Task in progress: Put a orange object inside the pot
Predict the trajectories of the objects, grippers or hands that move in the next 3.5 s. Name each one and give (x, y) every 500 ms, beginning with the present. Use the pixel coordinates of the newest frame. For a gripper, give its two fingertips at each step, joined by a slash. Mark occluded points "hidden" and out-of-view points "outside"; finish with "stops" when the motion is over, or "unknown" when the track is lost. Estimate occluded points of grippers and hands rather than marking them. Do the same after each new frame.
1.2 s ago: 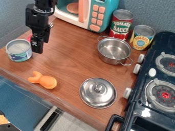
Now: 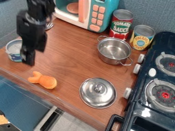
orange plush toy: (43, 80) (44, 80) (45, 80) (45, 72) (59, 53) (90, 38) (105, 42) (110, 48)
black robot gripper: (29, 64)/(40, 51) (35, 76)/(47, 64) (42, 87)/(53, 76) (47, 79)/(53, 71) (62, 60)/(67, 52) (92, 43)/(96, 36) (107, 47)/(111, 40) (111, 53)/(115, 46)

